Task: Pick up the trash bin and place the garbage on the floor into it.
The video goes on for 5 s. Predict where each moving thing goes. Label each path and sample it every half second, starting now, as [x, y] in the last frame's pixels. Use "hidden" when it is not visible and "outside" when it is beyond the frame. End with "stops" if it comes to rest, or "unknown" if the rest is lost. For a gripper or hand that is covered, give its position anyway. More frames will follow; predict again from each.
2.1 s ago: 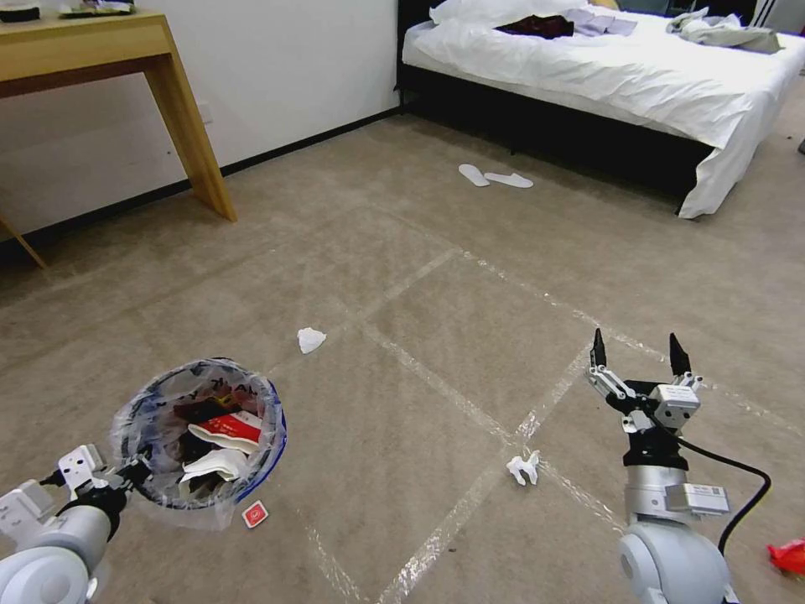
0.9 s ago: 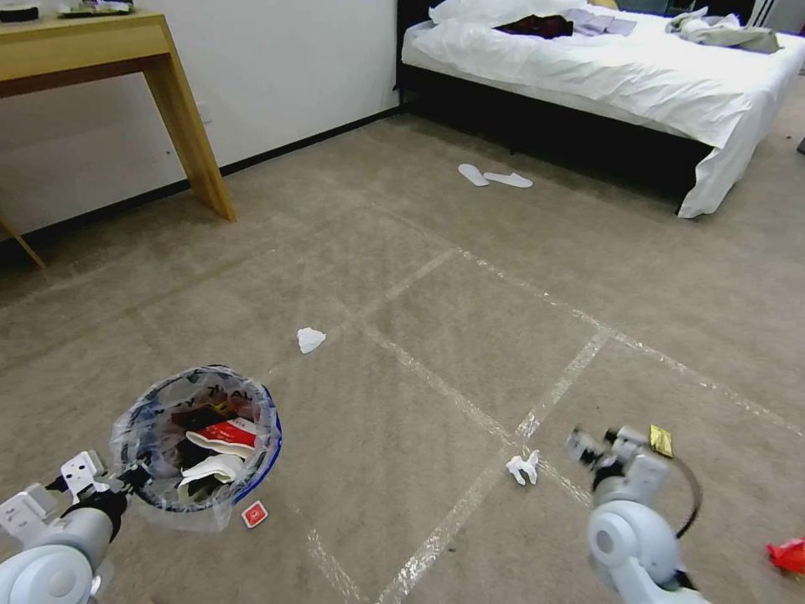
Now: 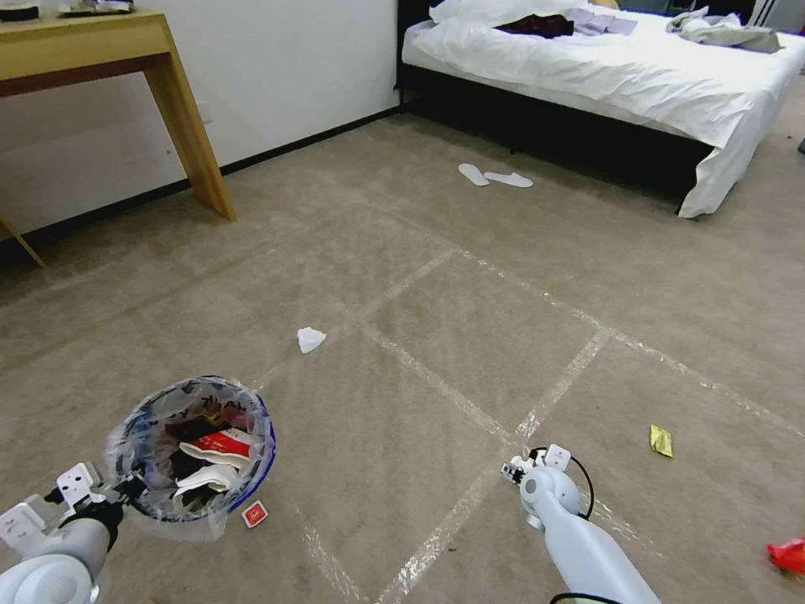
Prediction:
blue trash bin with plastic liner: [192, 450] [186, 454] [186, 454] [186, 456] [193, 453] [202, 450] [208, 446] [208, 442] [210, 441] stops
crumpled white tissue: [523, 468] hidden hidden hidden hidden [442, 292] [281, 309] [204, 428] [200, 431] [202, 417] [202, 412]
robot's left gripper: [138, 471] [131, 475] [128, 474] [130, 477] [133, 476] [146, 469] [154, 465] [156, 459] [155, 457] [159, 458] [163, 458]
robot's right gripper: [531, 479] [521, 467] [525, 465] [524, 468] [520, 451] [475, 284] [248, 332] [207, 458] [208, 462] [206, 435] [200, 439]

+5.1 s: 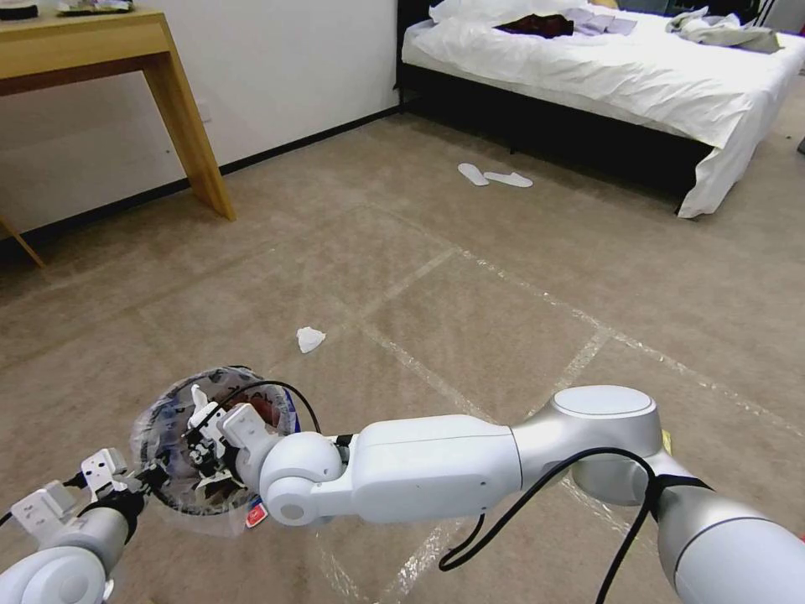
blue trash bin with plastic liner: [216, 443] [216, 443] [208, 443] [197, 438] [189, 432] [185, 435] [182, 437] [177, 438] [170, 439] [166, 439] [163, 439]
crumpled white tissue: [201, 412] [190, 443] [194, 445] [191, 443] [182, 438] [180, 440] [177, 443] [172, 445] [165, 446] stops
robot's left gripper: [163, 458] [162, 460] [158, 463] [141, 458] [134, 454] [133, 458] [134, 461] [116, 462] [110, 464] stops
robot's right gripper: [203, 438] [208, 438] [219, 409] [364, 254] [670, 211] [677, 334] [651, 345] [649, 346] [643, 346] [642, 348] [637, 351]

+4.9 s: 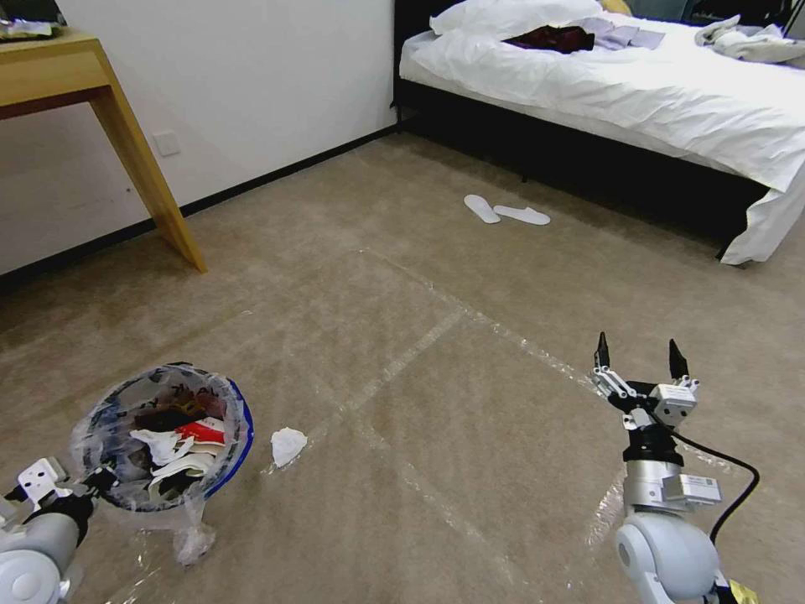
blue trash bin with plastic liner: [165, 439] [155, 438] [148, 438] [144, 439] [146, 440] [146, 440] [146, 439] stops
crumpled white tissue: [161, 445] [151, 445] [143, 446] stops
robot's left gripper: [109, 464] [105, 462] [85, 465] [85, 467] [88, 468] [90, 468] [91, 466] [88, 467] stops
robot's right gripper: [640, 349] [631, 348] [625, 346] [622, 346] [622, 346] [620, 344] [621, 346] [618, 348] [616, 350] stops

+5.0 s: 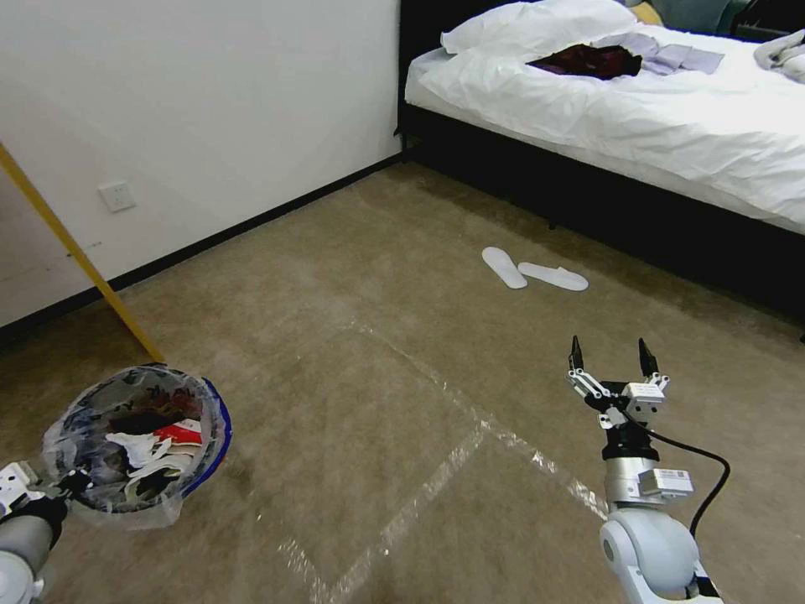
blue trash bin with plastic liner: [140, 440] [140, 441] [141, 442] [142, 442] [143, 442] [146, 440] [159, 433] [176, 427] [182, 427] stops
crumpled white tissue: [137, 449] [138, 450] [138, 450] [140, 450] [141, 450] [145, 449] [159, 442] [176, 434] [182, 434] stops
robot's left gripper: [84, 467] [84, 468] [85, 469] [85, 470] [85, 470] [91, 467] [102, 461] [123, 452] [127, 451] stops

